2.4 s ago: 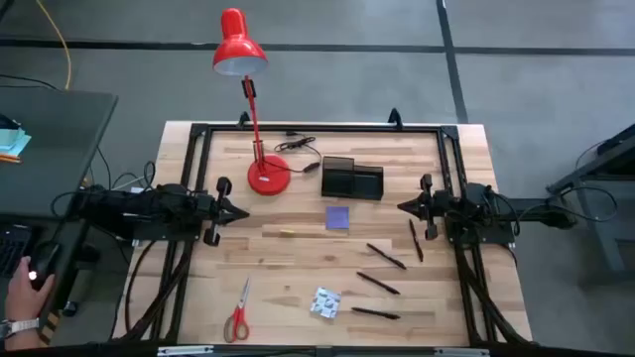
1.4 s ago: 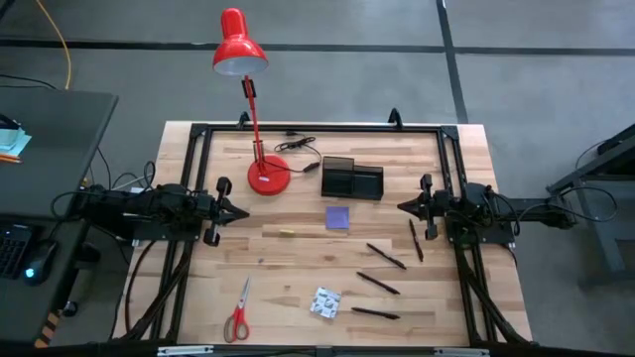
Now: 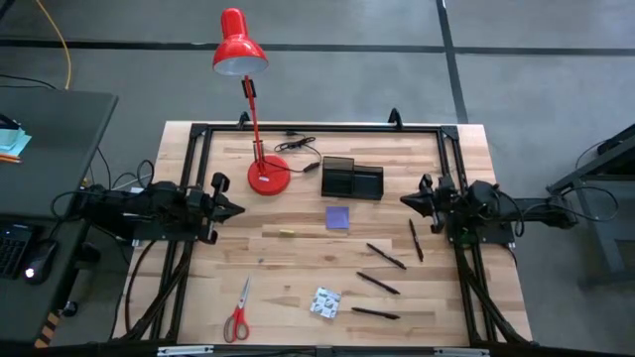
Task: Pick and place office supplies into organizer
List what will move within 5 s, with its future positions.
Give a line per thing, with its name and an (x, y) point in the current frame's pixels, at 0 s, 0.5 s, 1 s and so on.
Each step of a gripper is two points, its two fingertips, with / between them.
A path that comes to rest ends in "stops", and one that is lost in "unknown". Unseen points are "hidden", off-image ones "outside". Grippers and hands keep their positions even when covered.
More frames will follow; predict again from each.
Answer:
black pen: (386, 256) (386, 256) (386, 256) (386, 256) (386, 256) (386, 256) (386, 256) (386, 255) (387, 255) (386, 255) (371, 250)
robot's right gripper: (400, 200)/(400, 200) (391, 206)/(391, 206) (387, 226)/(387, 226) (389, 260)/(389, 260) (399, 269)/(400, 267) (397, 267)/(401, 260) (396, 265)/(400, 259) (397, 268)/(400, 261) (397, 266)/(400, 262) (398, 265)/(398, 264) (380, 253)/(380, 252)

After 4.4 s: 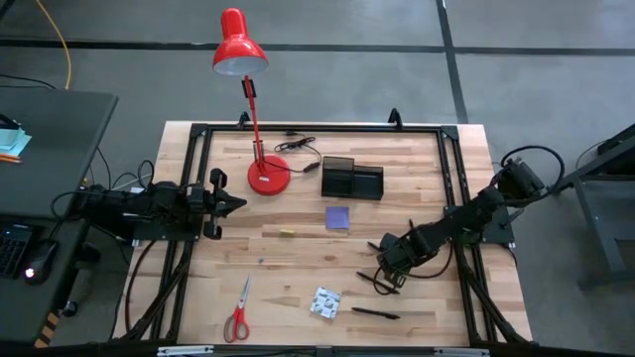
black pen: (387, 255) (376, 252) (352, 241) (340, 226) (331, 222) (322, 217) (314, 214) (313, 217) stops
robot's left gripper: (247, 203)/(247, 203) (247, 203)/(247, 203) (247, 203)/(247, 203) (252, 206)/(252, 208) (259, 202)/(258, 212) (265, 204)/(264, 214) (281, 207)/(280, 217) (292, 209)/(292, 219) (292, 208)/(292, 218) (292, 208)/(292, 217) (292, 212)/(292, 213)
robot's right gripper: (398, 265)/(399, 264) (387, 256)/(387, 255) (361, 245)/(361, 244) (351, 231)/(351, 230) (341, 223)/(341, 223) (331, 219)/(331, 218) (324, 218)/(324, 217) (322, 221)/(322, 221) stops

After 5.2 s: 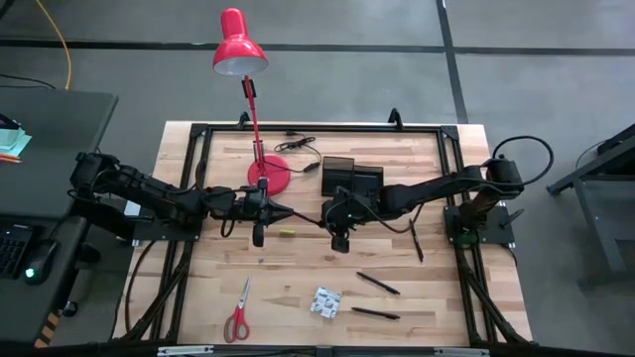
black pen: (312, 220) (311, 223) (311, 216) (311, 208) (305, 196) (296, 195) (296, 198) stops
robot's left gripper: (292, 212)/(292, 213) (293, 216)/(293, 216) (293, 213)/(293, 213) (293, 203)/(293, 203) (289, 190)/(289, 190) (273, 190)/(273, 190) (269, 195)/(269, 195) (270, 195)/(270, 195) stops
robot's right gripper: (320, 227)/(320, 226) (320, 229)/(320, 229) (323, 226)/(323, 221) (332, 223)/(333, 216) (330, 224)/(332, 218) (326, 222)/(328, 215) (318, 208)/(318, 201) (307, 211)/(307, 203) stops

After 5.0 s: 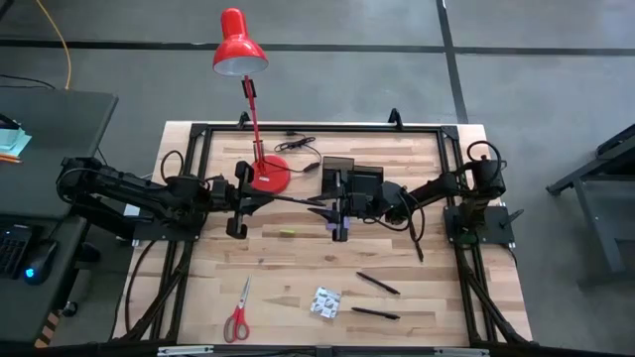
black pen: (300, 201) (300, 202) (300, 202) (296, 200) (296, 189) (327, 170) (357, 152) (354, 150) (345, 157) (342, 161) (339, 166)
robot's left gripper: (274, 197)/(274, 197) (274, 197)/(274, 197) (275, 198)/(275, 199) (273, 186)/(274, 192) (270, 172)/(275, 184) (268, 174)/(274, 188) (269, 178)/(274, 192) stops
robot's right gripper: (308, 208)/(308, 200) (309, 208)/(308, 201) (309, 207)/(309, 205) (306, 205)/(306, 203) (305, 196)/(305, 194) (333, 173)/(333, 172) (356, 153)/(357, 152) (355, 150)/(356, 150) (344, 161)/(345, 160) (343, 159)/(344, 158) (339, 165)/(340, 163)

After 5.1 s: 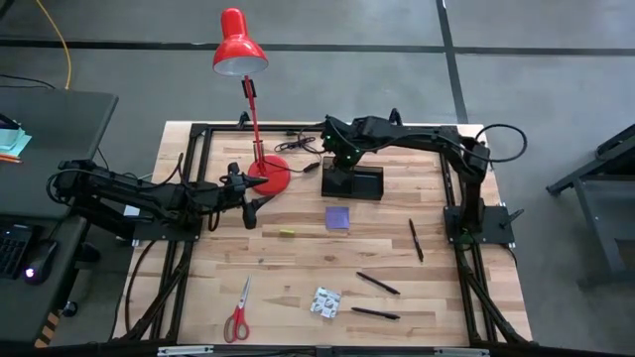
robot's left gripper: (269, 181)/(274, 195) (269, 181)/(274, 195) (268, 182)/(274, 196) (270, 185)/(274, 199) (272, 187)/(275, 202) (272, 187)/(275, 202) (274, 188)/(276, 204) (274, 185)/(276, 201) (275, 190)/(276, 207) stops
robot's right gripper: (338, 167)/(339, 166) (336, 167)/(339, 162) (339, 164)/(342, 158) (350, 195)/(352, 189) (335, 255)/(337, 249) (341, 267)/(342, 260) (364, 276)/(365, 270) (382, 298)/(383, 293) (390, 295)/(392, 291) stops

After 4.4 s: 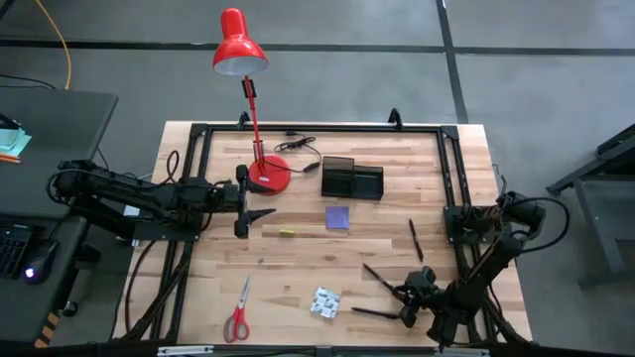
black pen: (381, 280) (378, 279) (375, 279) (371, 274) (366, 261) (361, 249) (357, 222) (354, 179) (349, 156) (346, 156) hidden
robot's right gripper: (392, 293)/(395, 289) (389, 292)/(392, 287) (389, 290)/(389, 289) (384, 280)/(384, 280) (381, 275)/(381, 275) (376, 264)/(376, 264) (368, 232)/(368, 232) (367, 185)/(367, 185) (365, 158)/(365, 158) (358, 159)/(358, 159) (359, 160)/(359, 160)

